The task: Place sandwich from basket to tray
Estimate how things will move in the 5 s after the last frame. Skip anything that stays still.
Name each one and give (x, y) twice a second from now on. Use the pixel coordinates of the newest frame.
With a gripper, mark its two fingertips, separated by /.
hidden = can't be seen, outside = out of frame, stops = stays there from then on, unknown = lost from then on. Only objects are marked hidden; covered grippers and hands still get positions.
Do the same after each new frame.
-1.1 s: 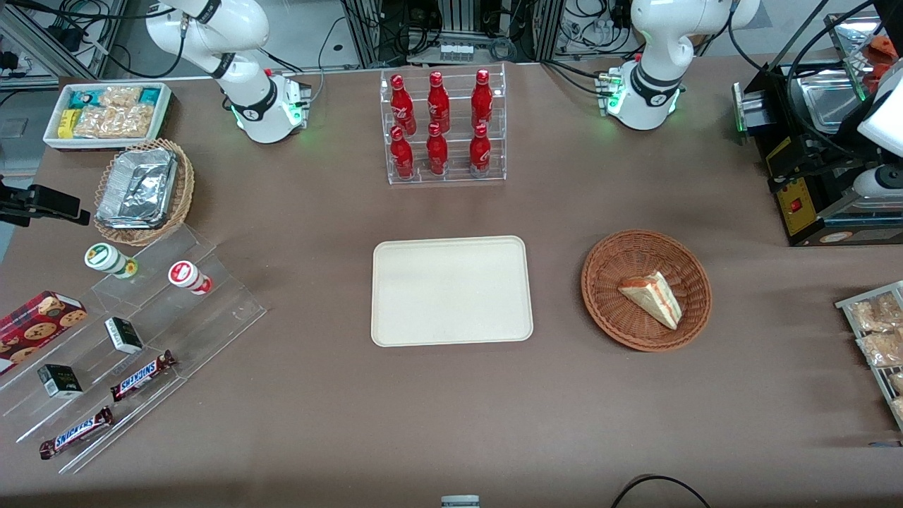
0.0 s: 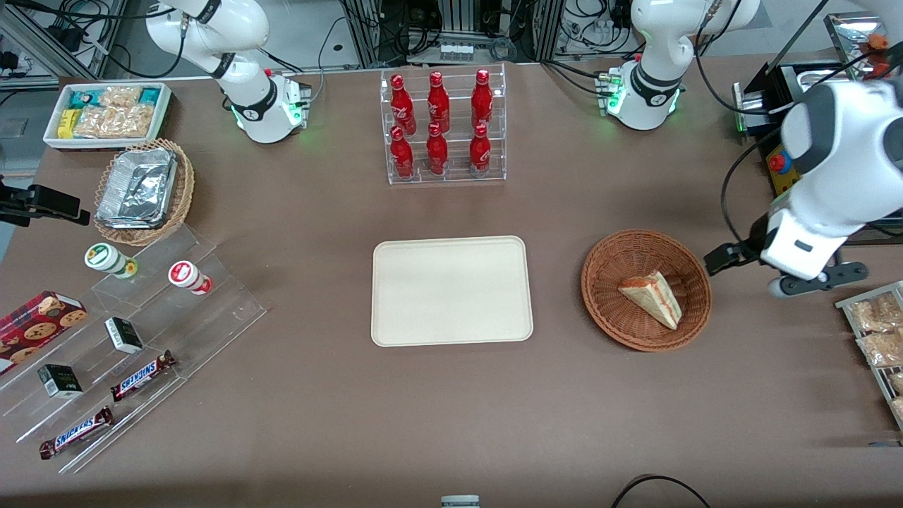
triangular sandwich: (653, 298) (653, 298) (653, 298) (655, 298) (658, 298) (661, 298) (608, 299) (516, 297) (465, 296) (455, 293) (454, 293)
gripper: (712, 271)/(757, 260) (673, 281)/(709, 262) (655, 289)/(681, 265) (645, 295)/(670, 271) (644, 294)/(660, 278) (657, 288)/(664, 281) (601, 282)/(608, 279) (502, 272)/(508, 271) (460, 275)/(466, 274) (452, 275)/(458, 275) (444, 278)/(462, 278)

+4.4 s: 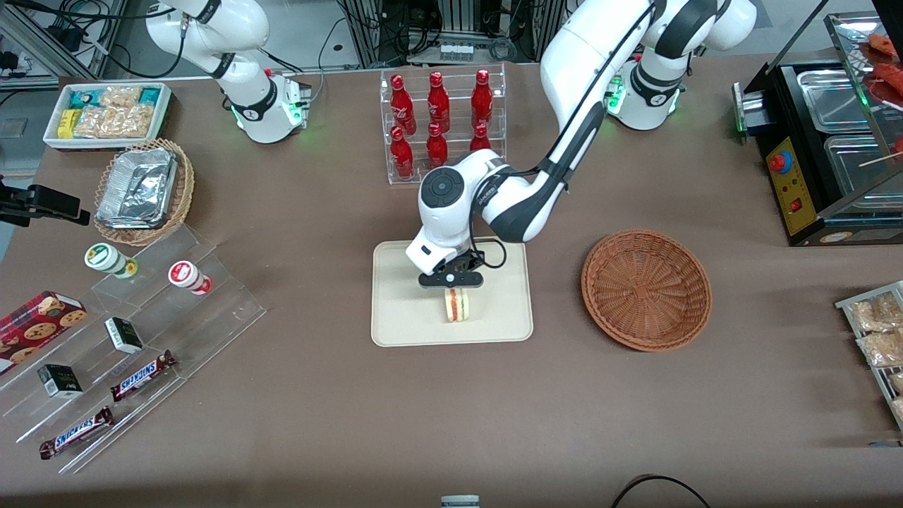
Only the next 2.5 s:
gripper: (453, 275)/(459, 275) (449, 277)/(459, 277) (432, 279)/(469, 277) (516, 293)/(563, 279) (677, 270)/(731, 257) (745, 240)/(801, 240)

